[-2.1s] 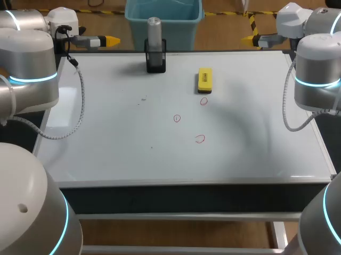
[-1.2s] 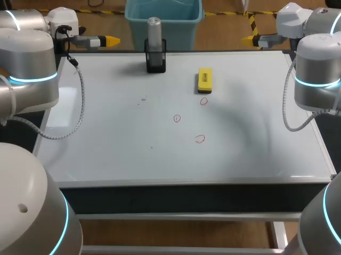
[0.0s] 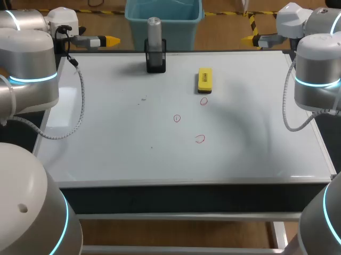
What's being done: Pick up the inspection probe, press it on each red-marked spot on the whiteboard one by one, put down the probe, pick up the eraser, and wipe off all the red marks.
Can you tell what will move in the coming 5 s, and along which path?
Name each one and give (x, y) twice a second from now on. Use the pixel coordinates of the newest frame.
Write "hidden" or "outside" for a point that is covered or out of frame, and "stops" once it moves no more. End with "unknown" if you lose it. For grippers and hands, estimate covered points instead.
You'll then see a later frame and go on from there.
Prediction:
robot's left gripper: (100, 34) (100, 34) (103, 34) (109, 27) (120, 24) (136, 24) (145, 26) (153, 28) (160, 29) (163, 30) (163, 32)

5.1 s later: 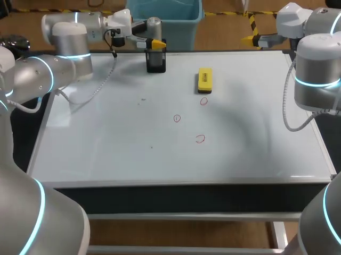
silver cylindrical probe: (155, 44) (155, 41) (155, 38) (156, 31) (154, 20) (145, 22) (134, 30) (123, 46) (115, 57) (113, 59) (116, 61)
robot's left gripper: (163, 32) (163, 31) (164, 29) (164, 20) (162, 9) (157, 5) (143, 19) (132, 39) (121, 47) stops

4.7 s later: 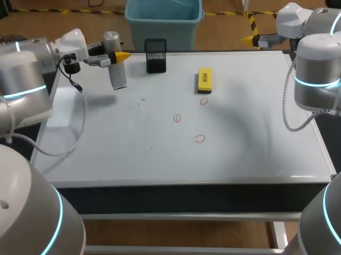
robot's right gripper: (258, 28) (258, 28) (240, 34) (228, 46) (228, 52) (224, 53) (218, 62) (213, 71) (208, 77) (207, 78) (207, 80)

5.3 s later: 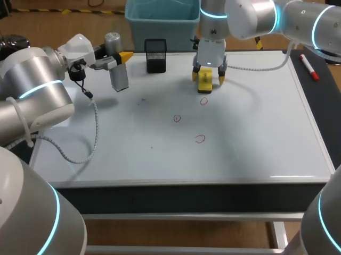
silver cylindrical probe: (117, 62) (117, 62) (117, 62) (117, 62) (117, 62) (117, 61) (133, 61) (162, 65) (175, 76) (177, 86) (177, 92)
yellow whiteboard eraser: (205, 80) (206, 76) (227, 64) (252, 59) (272, 62) (275, 63) stops
robot's left gripper: (122, 49) (122, 49) (122, 49) (122, 49) (122, 49) (122, 49) (137, 47) (172, 50) (184, 64) (186, 75) (185, 81)
robot's right gripper: (208, 81) (208, 77) (226, 64) (256, 56) (276, 63) (278, 63) stops

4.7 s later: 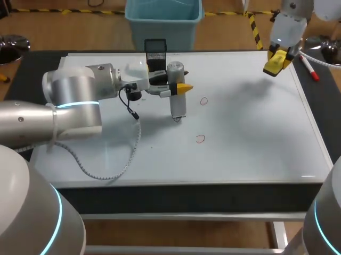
silver cylindrical probe: (177, 89) (177, 94) (176, 96) (176, 96) (170, 87) (148, 81) (129, 77) (121, 72) stops
yellow whiteboard eraser: (275, 63) (275, 63) (275, 63) (275, 63) (275, 63) (275, 63) (275, 63) (275, 63) (273, 65) (246, 82) (225, 102)
robot's left gripper: (186, 79) (185, 84) (186, 85) (185, 85) (181, 77) (156, 71) (133, 64) (127, 61) (127, 58) stops
robot's right gripper: (278, 63) (278, 63) (278, 63) (278, 63) (278, 63) (278, 63) (278, 63) (278, 63) (276, 63) (245, 81) (225, 103)

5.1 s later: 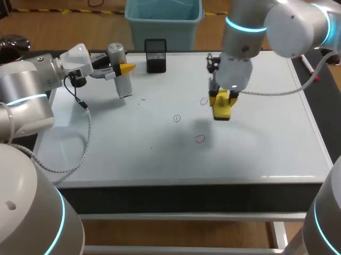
yellow whiteboard eraser: (222, 105) (200, 115) (184, 115) (175, 116) (173, 117) (180, 113) (187, 108) (194, 94) (216, 75) (249, 66) (270, 62)
robot's right gripper: (222, 104) (199, 114) (184, 114) (175, 116) (172, 117) (180, 113) (188, 108) (194, 92) (214, 75) (255, 62) (283, 64)

